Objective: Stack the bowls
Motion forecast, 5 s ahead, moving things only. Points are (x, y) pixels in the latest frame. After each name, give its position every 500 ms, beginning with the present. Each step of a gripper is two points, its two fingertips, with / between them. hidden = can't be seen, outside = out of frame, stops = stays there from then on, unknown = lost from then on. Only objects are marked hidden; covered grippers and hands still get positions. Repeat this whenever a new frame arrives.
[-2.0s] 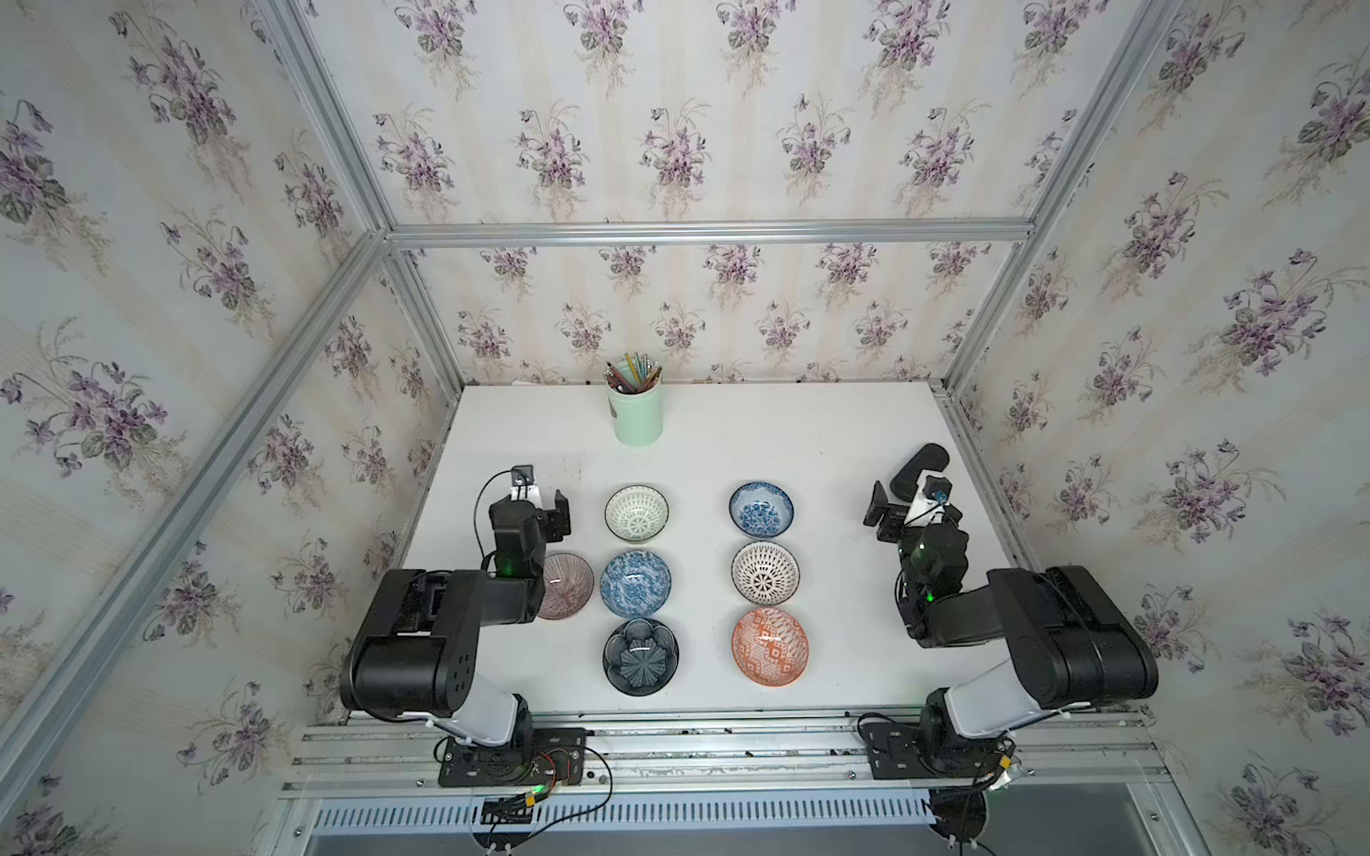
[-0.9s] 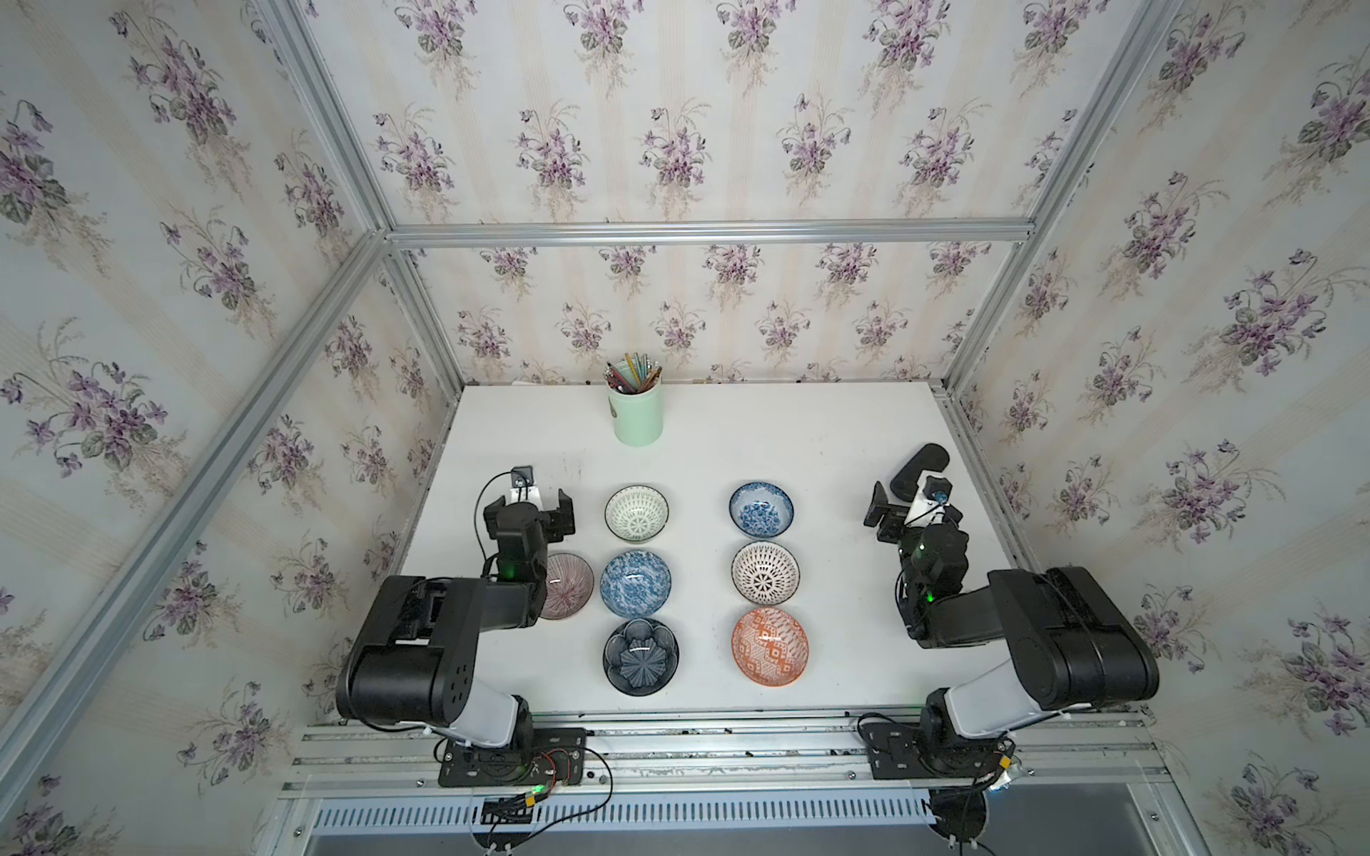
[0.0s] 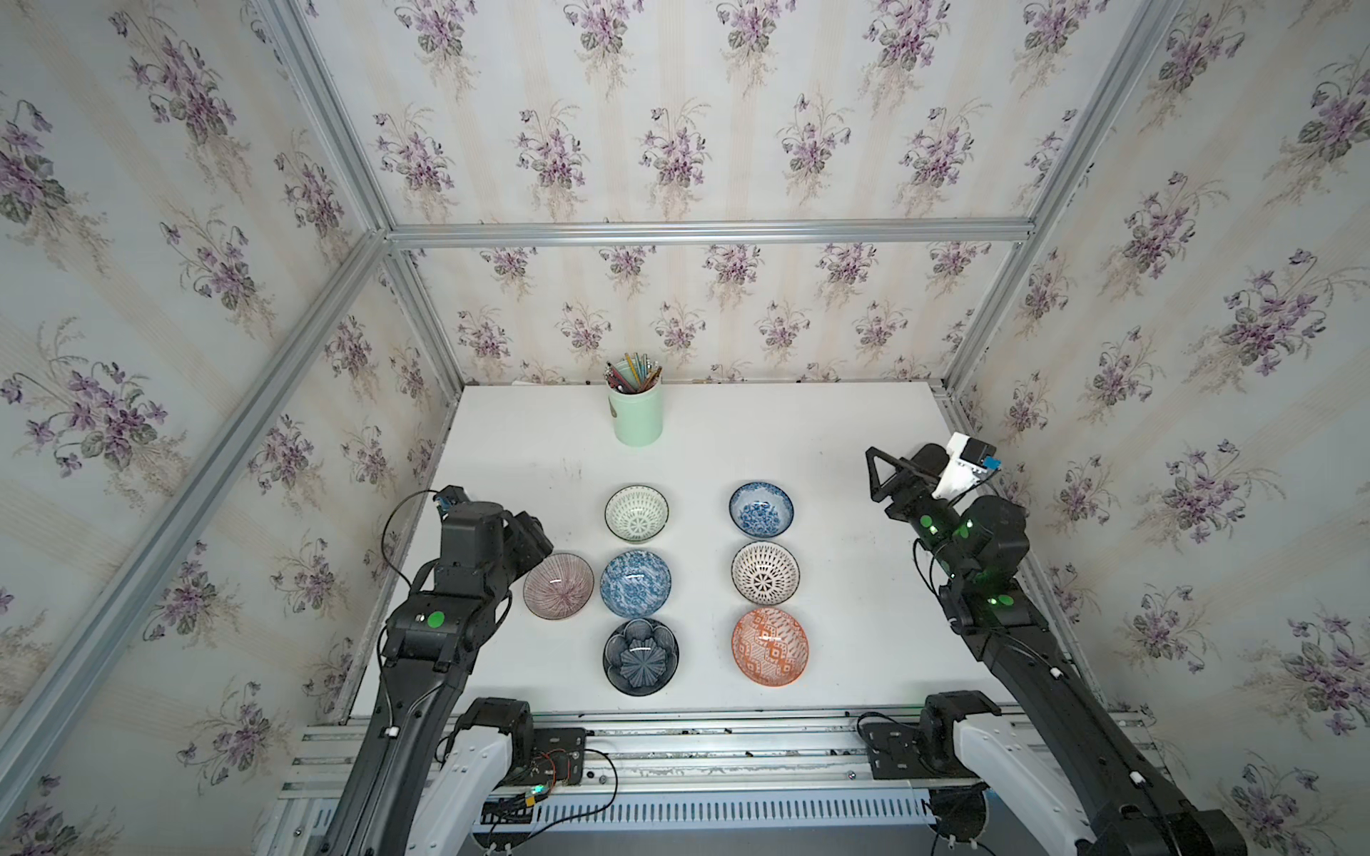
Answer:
pink patterned bowl: (559, 584) (559, 584) (559, 584) (559, 584) (553, 575) (535, 548) (649, 544) (703, 559) (707, 565) stops
robot's left gripper: (499, 549)/(536, 522) (522, 612)/(553, 579) (520, 628)/(545, 602) (530, 612)/(540, 601) (537, 609)/(538, 608) (508, 574)/(510, 572) (629, 554)/(632, 553) (670, 559)/(673, 558) (675, 565)/(677, 565) (676, 569)/(678, 568) (651, 559)/(696, 556)
robot's right gripper: (870, 450)/(898, 460) (839, 504)/(860, 516) (837, 509)/(856, 520) (837, 513)/(853, 522) (836, 513)/(852, 522) (833, 505)/(847, 513) (764, 505)/(779, 507) (732, 540)/(746, 538) (730, 554)/(740, 552) stops

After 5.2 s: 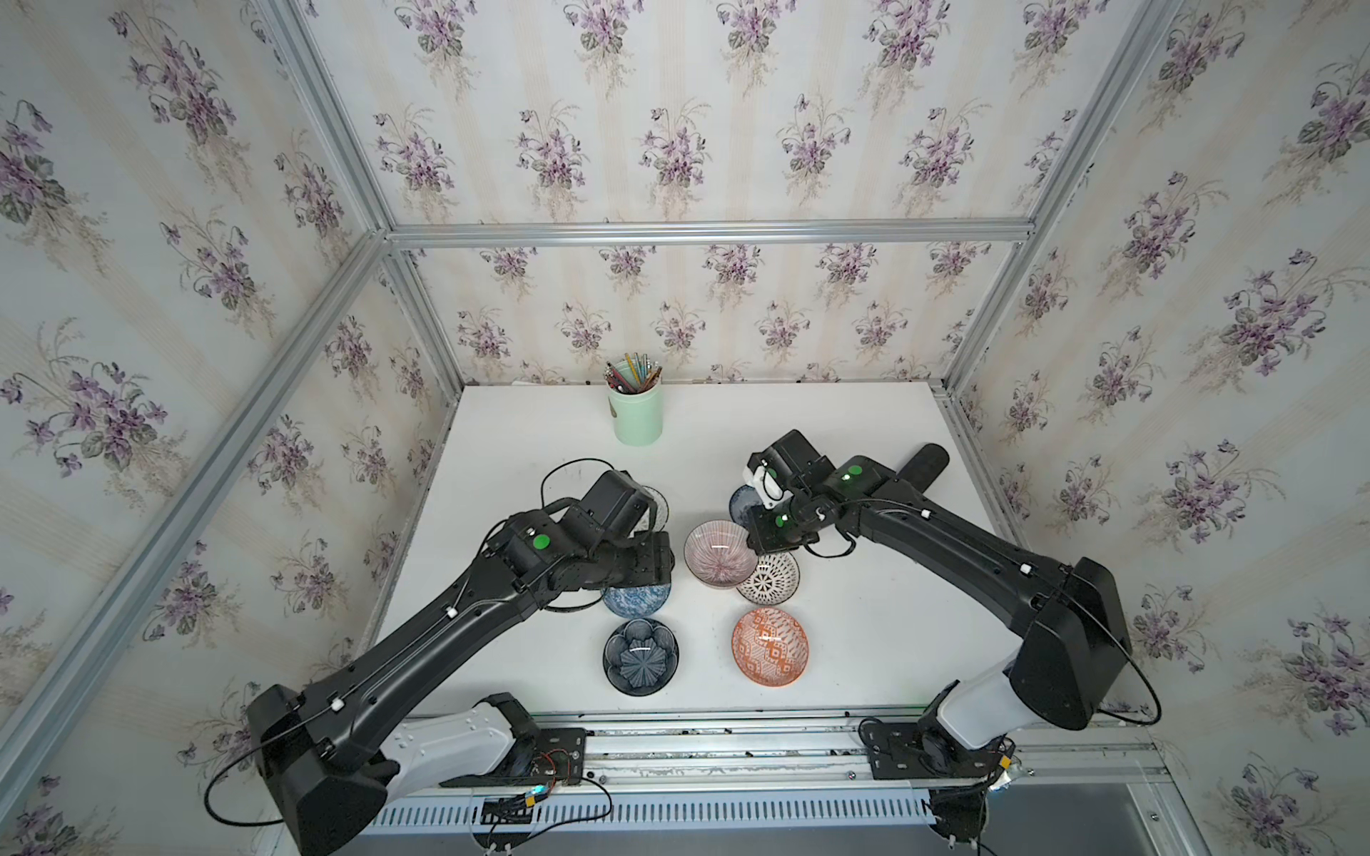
pink patterned bowl: (721, 552) (742, 554) (762, 556) stops
robot's left gripper: (627, 565)/(672, 561) (587, 578)/(630, 570) (585, 584)/(628, 577) (587, 584)/(630, 577) (586, 587)/(629, 580) (588, 589)/(631, 582) (588, 590)/(631, 583) (589, 591)/(632, 584) (590, 591)/(633, 584) (590, 592)/(632, 585) (582, 645)/(618, 633)
robot's right gripper: (750, 543)/(753, 543) (785, 554)/(788, 554) (792, 554)/(795, 554) (794, 557)/(797, 557) (793, 559)/(796, 559) (794, 563)/(797, 563) (791, 563)/(794, 563) (792, 563)/(795, 563) (790, 563)/(797, 563) (787, 563)/(798, 563) (790, 526)/(817, 527)

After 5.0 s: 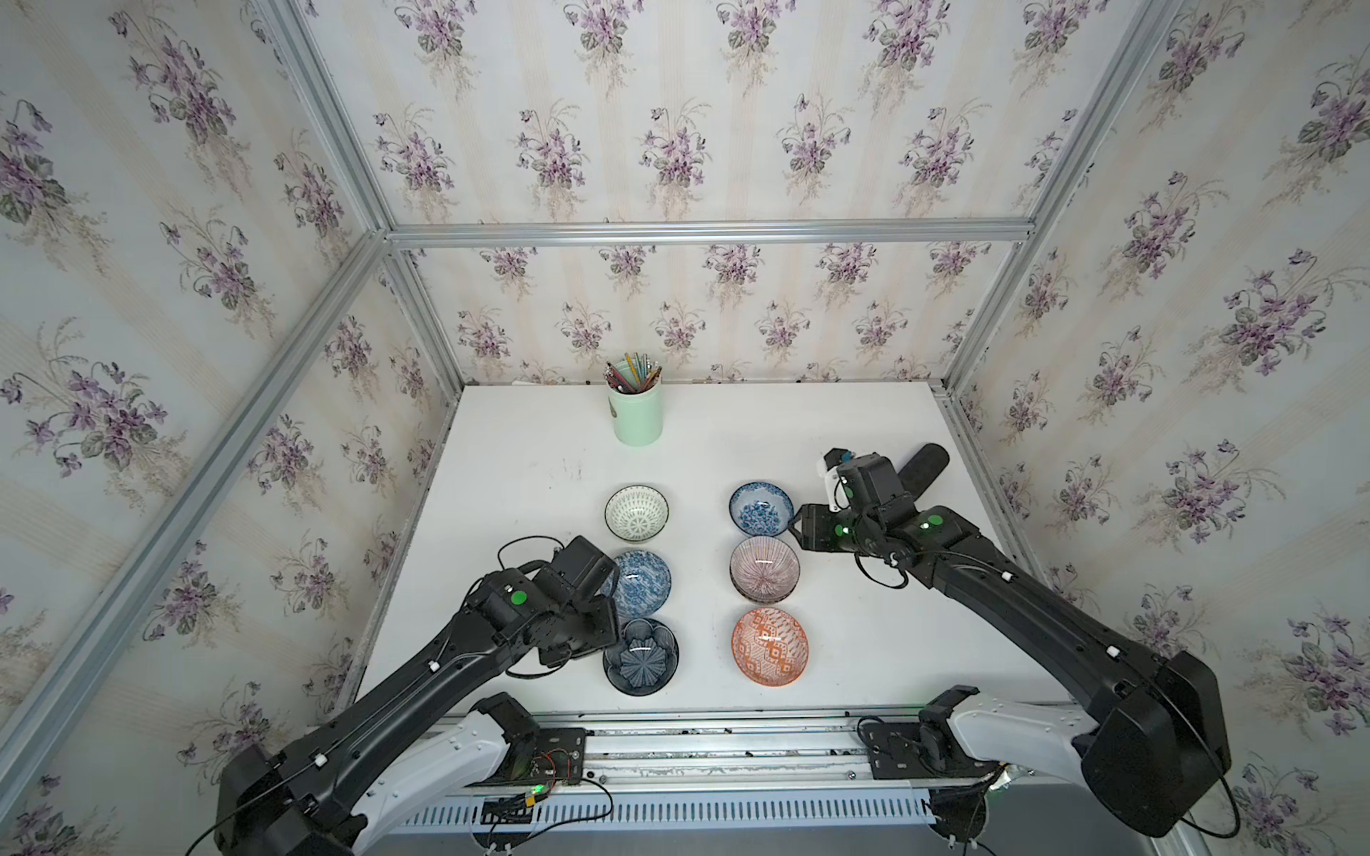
dark navy flower bowl: (640, 655) (640, 655) (640, 655) (637, 657) (667, 606) (686, 589) (701, 584) (707, 584) (715, 573) (732, 554) (749, 558)
robot's left gripper: (582, 645)/(618, 633) (602, 673)/(616, 667) (609, 670)/(614, 668) (604, 671)/(606, 671) (628, 614)/(630, 614) (670, 577)/(671, 577) (674, 580)/(676, 580) (675, 586)/(677, 586) (636, 570)/(681, 567) (584, 607)/(625, 601) (581, 612)/(621, 606)
robot's right gripper: (790, 526)/(817, 527) (790, 524)/(817, 525) (789, 528)/(816, 529) (788, 530)/(815, 531) (765, 522)/(785, 521) (729, 549)/(747, 545) (730, 564)/(743, 560) (736, 572)/(737, 571) (734, 567)/(737, 566) (774, 539)/(777, 539) (791, 553)/(794, 553)

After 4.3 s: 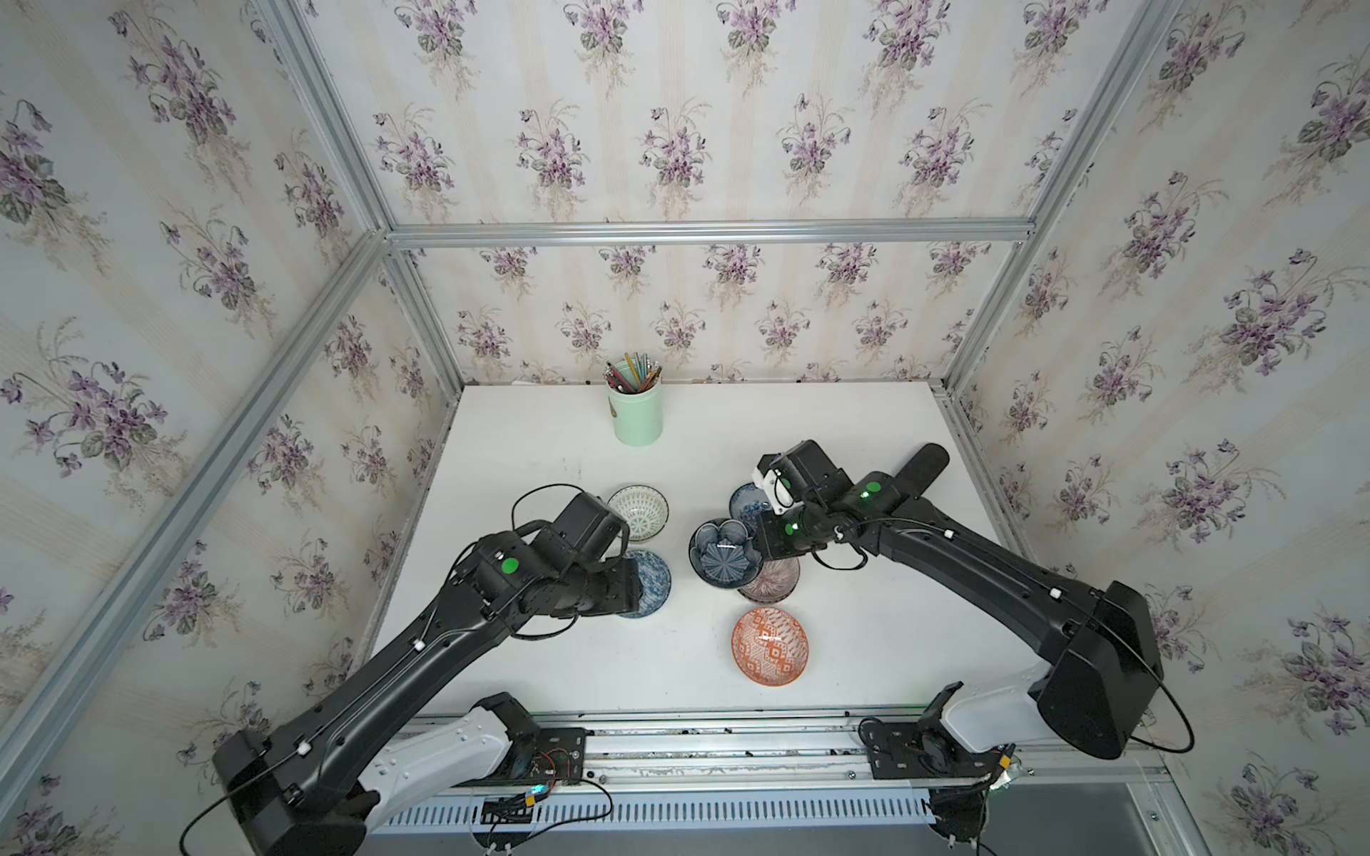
dark navy flower bowl: (726, 552) (742, 556) (759, 560) stops
robot's left gripper: (600, 595)/(641, 591) (581, 610)/(620, 604) (581, 619)/(621, 613) (584, 622)/(624, 616) stops
robot's right gripper: (754, 545)/(757, 544) (789, 546)/(792, 546) (790, 555)/(794, 555) (797, 554)/(800, 554) (796, 557)/(799, 557) (795, 560)/(798, 560) stops

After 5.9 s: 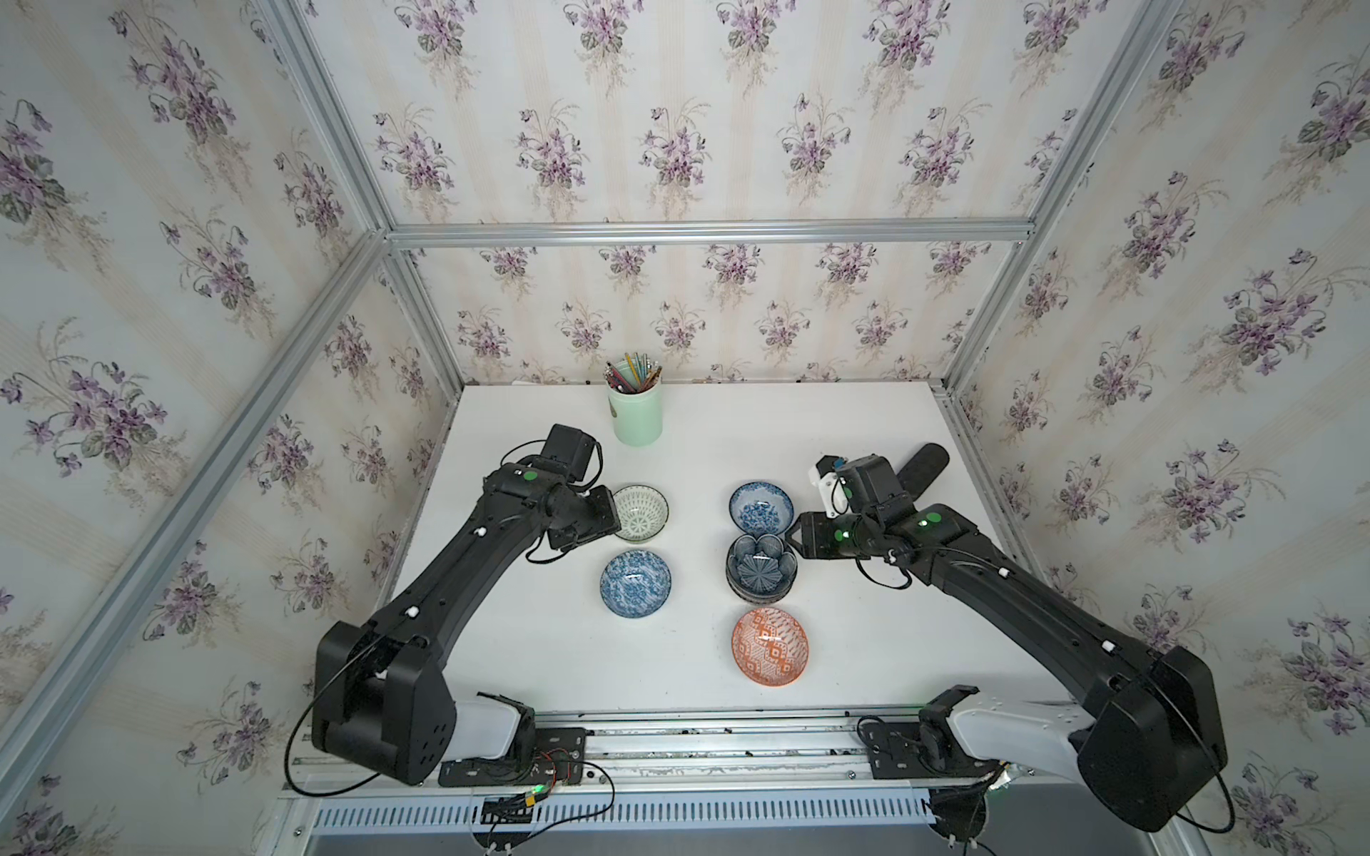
white and green patterned bowl: (636, 511) (636, 511) (636, 511) (638, 511) (646, 509) (662, 520) (702, 572) (709, 574) stops
robot's left gripper: (591, 535)/(618, 524) (602, 529)/(616, 522) (605, 526)/(615, 522) (608, 524)/(611, 523) (606, 510)/(607, 510) (634, 528)/(635, 528) (669, 570)/(670, 570) (676, 571)/(677, 571) (677, 572)/(678, 572) (677, 575)/(679, 575) (668, 570)/(694, 570)
robot's right gripper: (787, 537)/(810, 537) (787, 538)/(810, 537) (787, 540)/(809, 540) (788, 543)/(809, 542) (788, 541)/(809, 541) (779, 521)/(798, 521) (742, 553)/(759, 548) (734, 564)/(747, 560) stops

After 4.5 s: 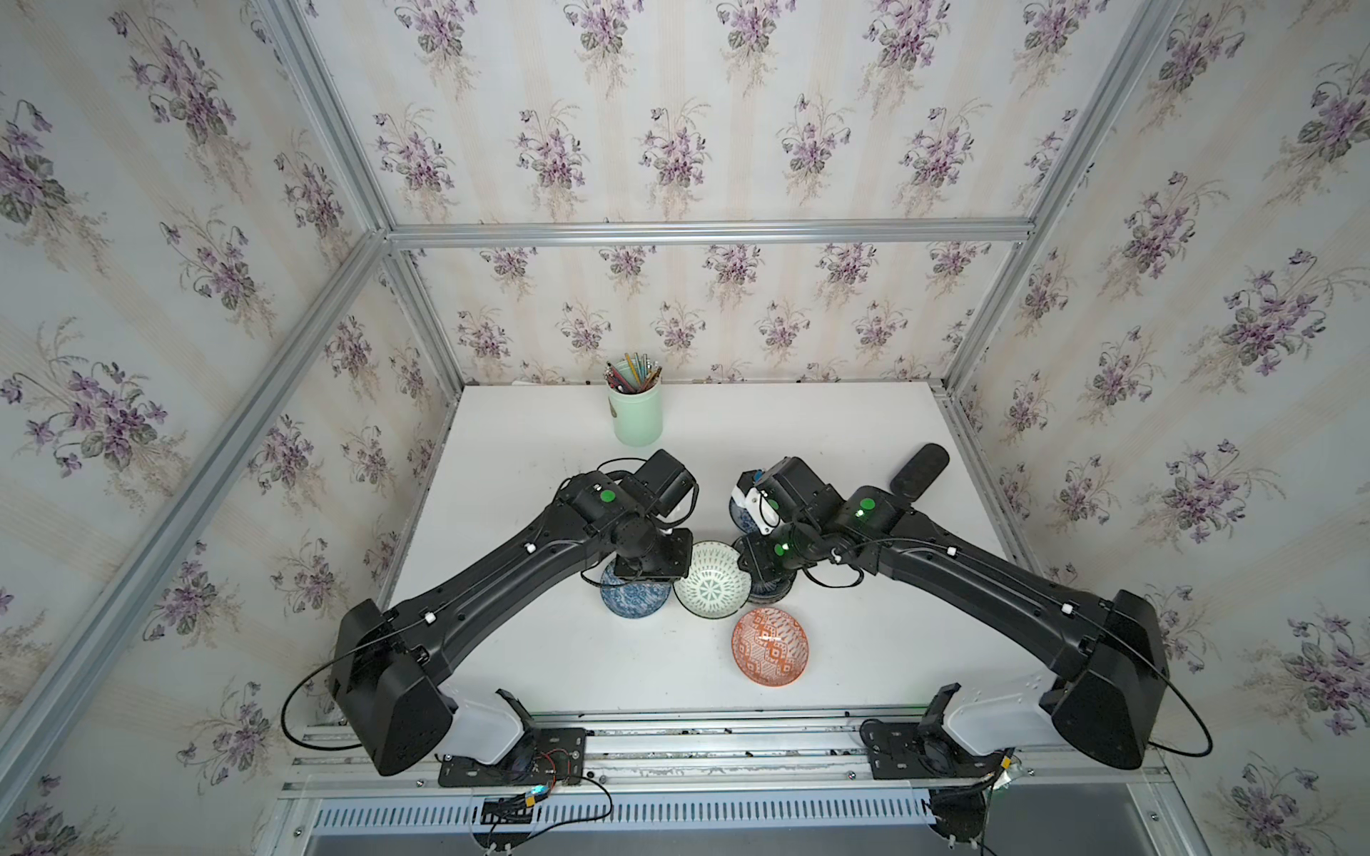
white and green patterned bowl: (713, 580) (711, 582) (709, 570) (738, 545) (754, 546) (762, 550) stops
robot's left gripper: (677, 575)/(679, 575) (668, 570)/(694, 570) (632, 573)/(671, 571) (584, 592)/(623, 582) (584, 596)/(623, 586) stops
robot's right gripper: (740, 565)/(743, 564) (740, 567)/(743, 566) (736, 559)/(739, 558) (767, 536)/(769, 536) (786, 540)/(788, 540) (792, 545)/(794, 545) stops

